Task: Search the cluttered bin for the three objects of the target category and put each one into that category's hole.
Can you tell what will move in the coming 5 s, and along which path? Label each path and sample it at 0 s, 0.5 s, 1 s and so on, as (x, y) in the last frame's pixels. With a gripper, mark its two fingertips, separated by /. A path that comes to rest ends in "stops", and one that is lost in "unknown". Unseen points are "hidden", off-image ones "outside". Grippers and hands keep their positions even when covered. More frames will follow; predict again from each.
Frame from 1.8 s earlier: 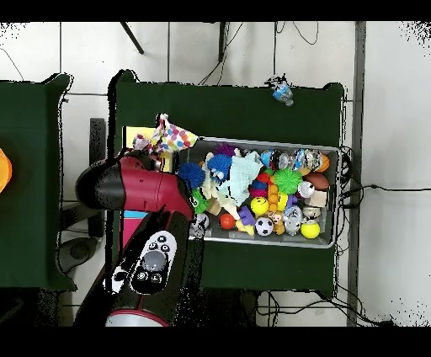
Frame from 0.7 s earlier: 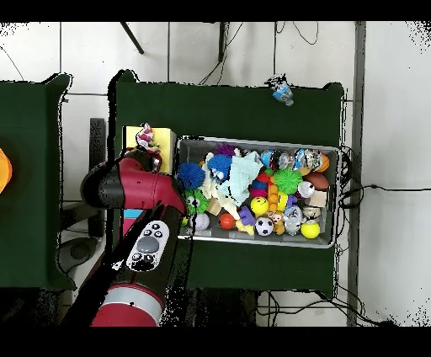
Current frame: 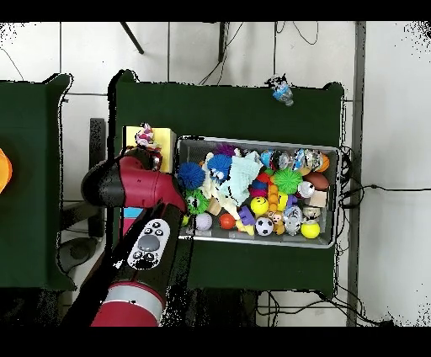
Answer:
gripper: (154, 146)/(154, 146) (154, 145)/(154, 145) (150, 143)/(159, 145) (150, 142)/(160, 145) (150, 142)/(160, 145) (151, 143)/(160, 145) (149, 144)/(159, 147) (144, 150)/(154, 153) (140, 163)/(153, 167) (140, 168)/(153, 172) (127, 179)/(141, 183)

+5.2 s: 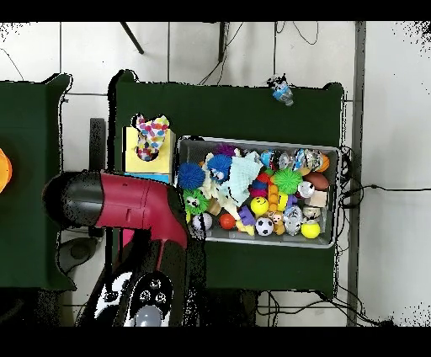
gripper: (121, 181)/(136, 185) (121, 163)/(137, 167) (137, 143)/(152, 147) (150, 136)/(165, 140) (153, 134)/(168, 138) (146, 129)/(161, 134) (133, 119)/(149, 123) (133, 99)/(150, 103) (151, 100)/(167, 104) (158, 104)/(173, 108) (158, 105)/(173, 109)

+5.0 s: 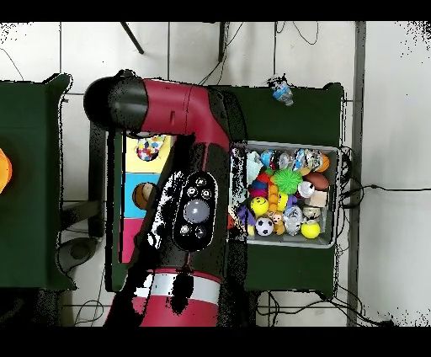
gripper: (158, 105)/(173, 109) (154, 106)/(169, 110) (146, 109)/(160, 112) (146, 110)/(160, 112) (146, 110)/(160, 113) (153, 111)/(153, 111) (153, 111)/(153, 111) (160, 117)/(160, 117) (177, 129)/(177, 129) (173, 141)/(173, 141) (150, 147)/(150, 147)

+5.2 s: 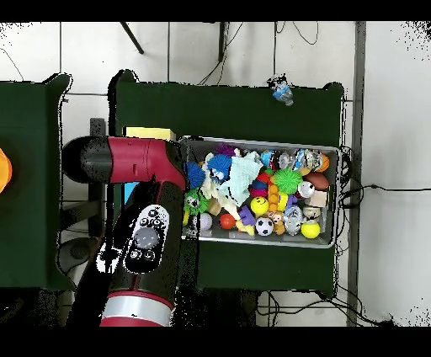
gripper: (146, 148)/(146, 148) (153, 146)/(153, 146) (167, 139)/(167, 139) (166, 139)/(166, 139) (167, 139)/(167, 139) (171, 133)/(171, 133) (162, 134)/(162, 134) (156, 130)/(156, 130) (148, 124)/(148, 124) (148, 128)/(148, 128) (149, 130)/(149, 130)

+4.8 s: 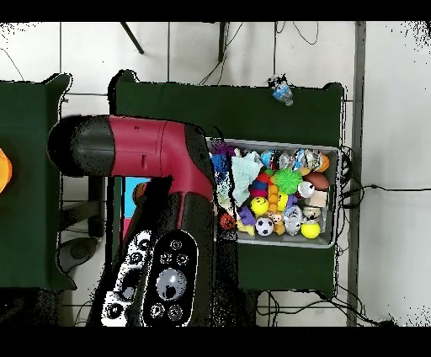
gripper: (149, 129)/(149, 129) (147, 131)/(147, 131) (146, 135)/(146, 135) (149, 135)/(149, 135) (147, 138)/(147, 138) (148, 139)/(148, 139) (156, 138)/(156, 138) (166, 139)/(166, 139) (158, 143)/(158, 143) (145, 142)/(145, 142) (151, 142)/(151, 142)

